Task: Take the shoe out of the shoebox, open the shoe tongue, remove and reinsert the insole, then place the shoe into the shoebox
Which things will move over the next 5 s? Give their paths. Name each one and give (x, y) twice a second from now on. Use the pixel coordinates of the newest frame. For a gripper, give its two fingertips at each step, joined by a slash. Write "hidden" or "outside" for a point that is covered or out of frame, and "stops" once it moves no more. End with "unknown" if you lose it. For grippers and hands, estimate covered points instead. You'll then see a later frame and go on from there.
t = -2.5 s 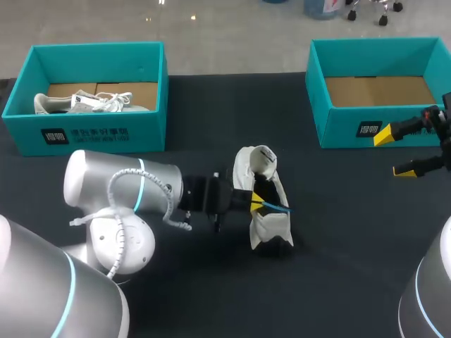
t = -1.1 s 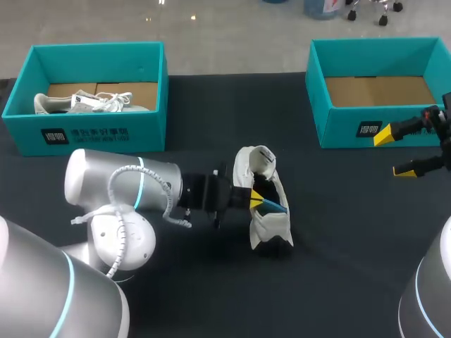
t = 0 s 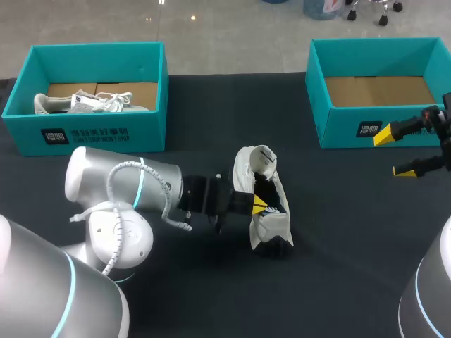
left gripper: (268, 206)/(266, 208) (262, 197)/(261, 200) (258, 190)/(256, 193) (258, 186)/(256, 189) (257, 189)/(254, 192) (264, 187)/(259, 190) (267, 186)/(263, 187) (269, 196)/(267, 196) (274, 210)/(271, 210) (277, 219)/(274, 220) (276, 219)/(272, 220)

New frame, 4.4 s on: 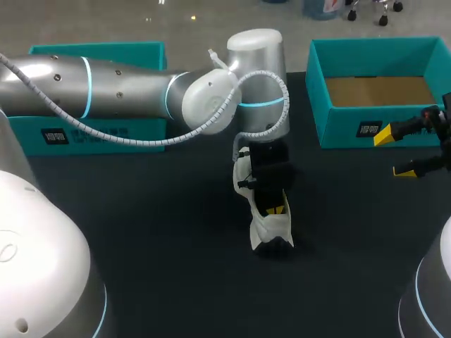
left gripper: (278, 220)/(274, 220) (276, 218)/(272, 218) (276, 226)/(272, 227) (277, 227)/(273, 228) (277, 224)/(273, 225) (280, 223)/(277, 223) (282, 224)/(279, 225) (281, 226)/(278, 227) (279, 224)/(276, 224) (277, 218)/(274, 218) (275, 211)/(271, 211)

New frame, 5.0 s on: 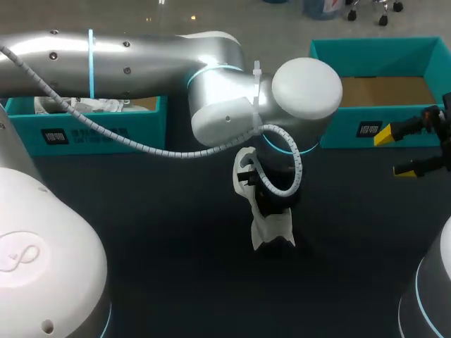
left gripper: (275, 211)/(271, 211) (279, 207)/(264, 208) (283, 204)/(257, 206) (287, 198)/(250, 201) (284, 183)/(244, 186) (274, 165)/(235, 169) (264, 158)/(238, 161) (258, 162)/(250, 163) (263, 173)/(259, 174) stops

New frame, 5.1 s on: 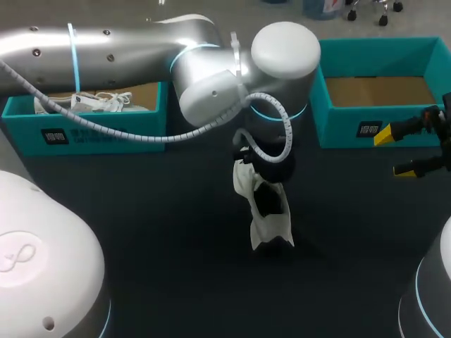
left gripper: (265, 177)/(261, 177) (267, 184)/(264, 184) (271, 188)/(268, 188) (275, 190)/(272, 190) (273, 195)/(270, 194) (271, 199)/(269, 198) (272, 207)/(270, 202) (277, 220)/(272, 201) (279, 230)/(272, 207) (277, 237)/(273, 220) (276, 244)/(273, 233)

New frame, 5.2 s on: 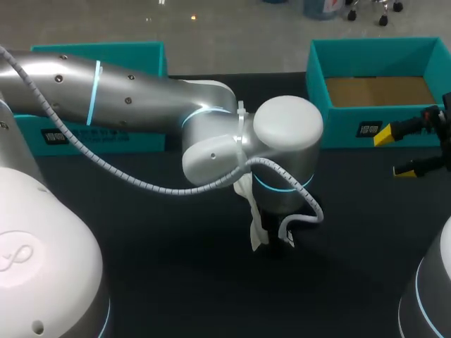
white sneaker with black heel: (264, 199) (258, 182) (251, 161) (242, 133) (238, 123) (203, 100) (197, 110) (158, 106) (129, 103) (112, 90) (92, 71)
black and blue insole: hidden hidden (254, 165) (245, 138) (242, 127) (204, 104) (199, 113) (159, 109) hidden hidden (96, 72)
left gripper: (276, 247)/(273, 239) (276, 233)/(274, 227) (275, 215)/(273, 210) (271, 189)/(268, 184) (267, 180)/(265, 175) (224, 149)/(223, 144) (221, 157)/(220, 152) (176, 154)/(175, 149) (144, 149)/(144, 144) (137, 132)/(135, 127) (125, 109)/(122, 104)

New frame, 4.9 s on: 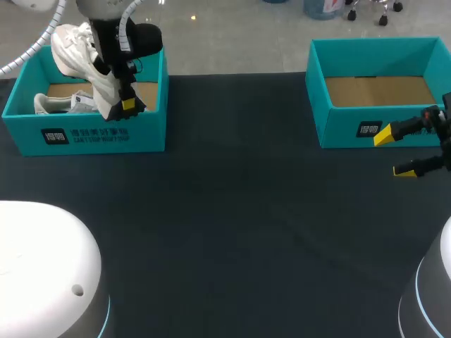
white sneaker with black heel: (97, 71) (75, 72) (54, 73) (60, 72) (62, 71) (66, 71) (30, 51) (10, 32) (11, 31) (22, 33) (36, 33)
black and blue insole: (100, 72) (80, 72) (59, 73) (65, 71) (68, 70) (70, 70) (33, 50) (10, 32) (8, 30) hidden hidden
left gripper: (128, 109)/(126, 105) (110, 107)/(108, 103) (92, 104)/(89, 101) (98, 102)/(96, 99) (101, 101)/(99, 98) (99, 101)/(97, 97) (62, 83)/(60, 80) (35, 64)/(34, 61) (32, 62)/(31, 58) (31, 63)/(31, 58) (23, 61)/(25, 58)

